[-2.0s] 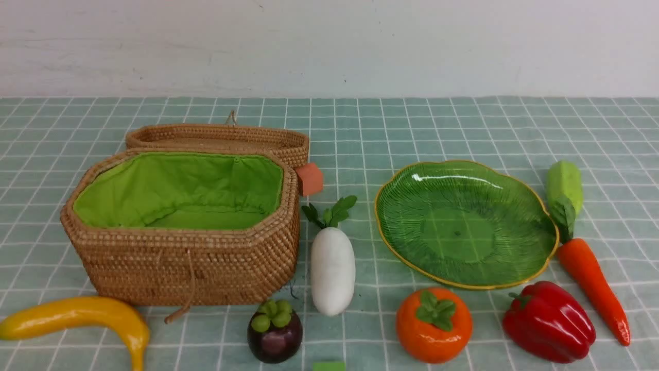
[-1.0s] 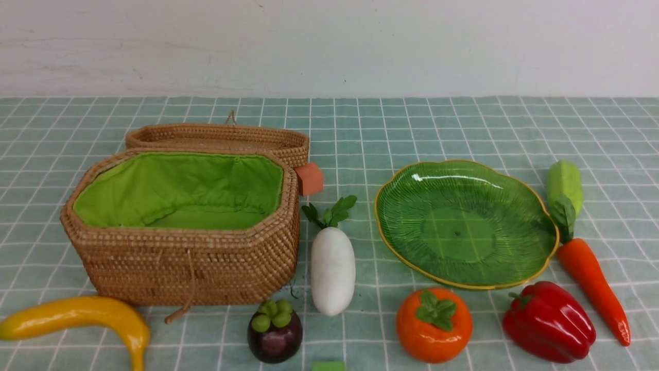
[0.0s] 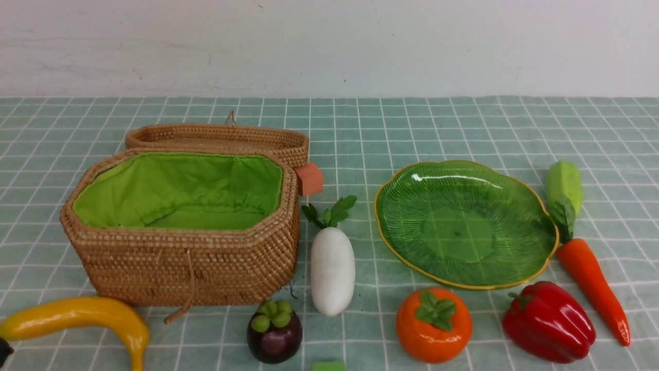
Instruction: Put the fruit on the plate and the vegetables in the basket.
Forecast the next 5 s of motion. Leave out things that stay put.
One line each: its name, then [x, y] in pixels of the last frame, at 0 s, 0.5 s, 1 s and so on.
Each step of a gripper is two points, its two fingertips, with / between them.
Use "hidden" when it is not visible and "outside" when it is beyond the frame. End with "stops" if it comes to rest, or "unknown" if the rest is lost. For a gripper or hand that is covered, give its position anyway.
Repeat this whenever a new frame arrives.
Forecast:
yellow banana: [80, 321] [80, 321] [80, 321] [80, 321] [80, 321] [82, 312] [65, 320] [128, 271] [319, 151] [468, 179] [482, 185]
robot's left gripper: outside outside [54, 284]/[54, 284] [18, 320]/[19, 320] [36, 292]/[59, 330] [43, 302]/[54, 327] [12, 323]/[16, 348] [42, 285]/[58, 305] [262, 195]/[285, 216] [409, 187]/[430, 204] [434, 197]/[453, 211]

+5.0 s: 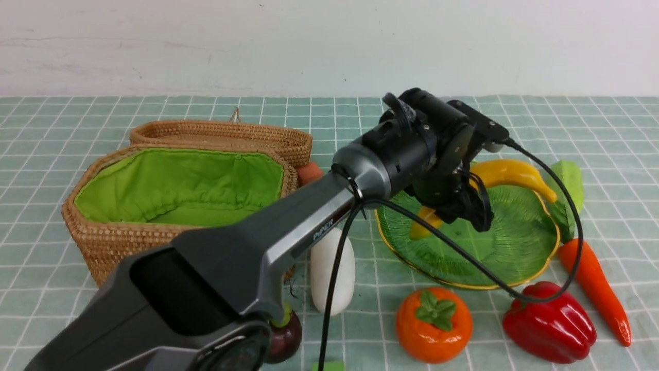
yellow banana: [482, 185] [470, 190] [466, 218] stops
purple mangosteen: [275, 333] [275, 333] [275, 333] [275, 333] [273, 334] [269, 337] [387, 264] [474, 241] [480, 237] [493, 239] [489, 237]
robot's left gripper: [434, 197]/[453, 211] [415, 181]/[450, 203] [314, 182]/[314, 182] [251, 335]/[277, 347] [248, 311]/[301, 325] [254, 319]/[300, 330] [360, 244]/[412, 264] [461, 224]/[504, 244] [444, 228]/[494, 253] [401, 200]/[414, 206] [324, 245]/[371, 270]

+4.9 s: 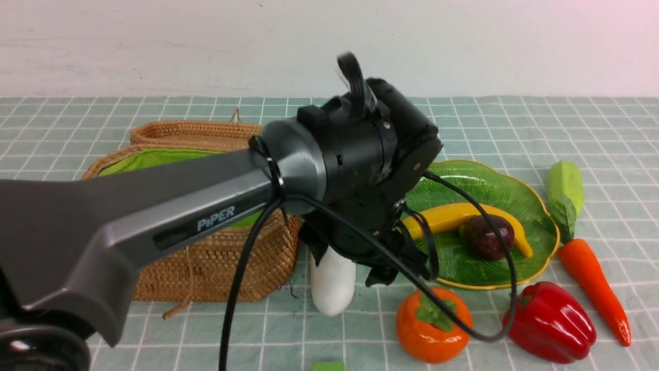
white radish: [333, 262] [329, 261] [320, 213] [311, 166] [254, 158] [165, 175] [171, 224] stops
orange persimmon: [433, 325] [433, 325] [433, 325] [433, 325] [433, 325] [433, 325] [433, 325] [433, 325] [433, 325] [426, 327] [413, 333]
robot's left gripper: [325, 253]/[369, 277] [318, 258]/[361, 279] [329, 273]/[367, 290] [330, 223]/[371, 247] [127, 147]/[144, 189] [135, 158]/[142, 204] [175, 116]/[202, 141] [146, 246]/[146, 246] outside outside outside
robot's right gripper: outside outside outside outside outside outside outside [602, 347]/[615, 342] [486, 353]/[503, 351] [436, 313]/[486, 319] [399, 335]/[446, 340]

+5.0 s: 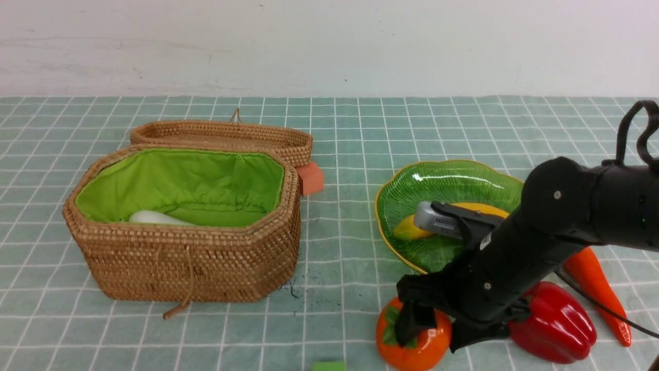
orange persimmon: [413, 333] [393, 335] [431, 231] [439, 191] [447, 169] [454, 173] [462, 178] [470, 182] stops
robot's left gripper: outside outside outside outside outside outside [104, 370]/outside [104, 369]/outside [104, 369]/outside outside outside
robot's right gripper: [399, 335]/[446, 340] [367, 345]/[408, 342] [404, 244]/[446, 240] [443, 158]/[480, 161] [419, 171]/[459, 177] [464, 138]/[489, 138] [586, 239]/[591, 238] [574, 338]/[599, 296] [572, 363]/[598, 319] [553, 353]/[579, 314] [561, 359]/[580, 327]

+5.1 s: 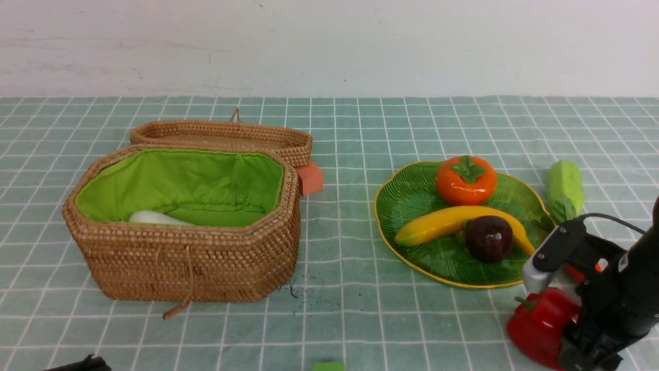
red bell pepper: [551, 329] [448, 151] [215, 148] [221, 192] [238, 202] stops
orange carrot: [589, 275] [589, 275] hidden [589, 275] [589, 275] [589, 275] [589, 275] [536, 217] [350, 116] [160, 141] [179, 204]
robot's left gripper: outside [85, 344]/[85, 344] outside outside [70, 319]/[70, 319] outside [113, 366]/[113, 366] [104, 356]/[104, 356] [32, 308]/[32, 308] [20, 313]/[20, 313] [32, 289]/[32, 289]
robot's right gripper: [564, 365]/[583, 333] [450, 194]/[477, 160] [187, 164]/[210, 128] [190, 172]/[223, 128] [418, 76]/[422, 74] [624, 267]/[655, 267] [573, 285]/[609, 284] [596, 305]/[623, 307] [272, 103]/[289, 84] [171, 179]/[194, 151] [347, 89]/[375, 66]

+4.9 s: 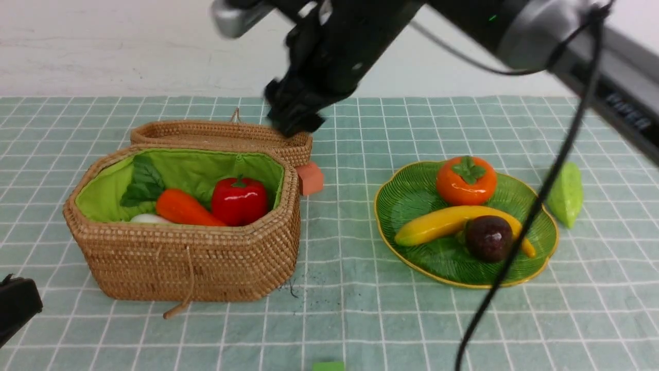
light green gourd: [565, 192] [565, 192] [566, 194] [571, 198] [311, 47] [226, 166] [188, 217] stops
robot's left gripper: [28, 296]/[28, 296] [41, 294]/[41, 294] [42, 296]/[42, 296] [44, 303]/[44, 303] [76, 328]/[76, 328] [90, 352]/[90, 352] [90, 348]/[90, 348] [34, 360]/[35, 360] outside outside outside
robot's right gripper: [274, 137]/[305, 103] [564, 163]/[599, 166] [544, 184]/[590, 192] [550, 199]/[582, 204] [284, 64]/[311, 51] [187, 147]/[225, 121] [271, 115]/[292, 104] [546, 150]/[547, 150] outside outside outside

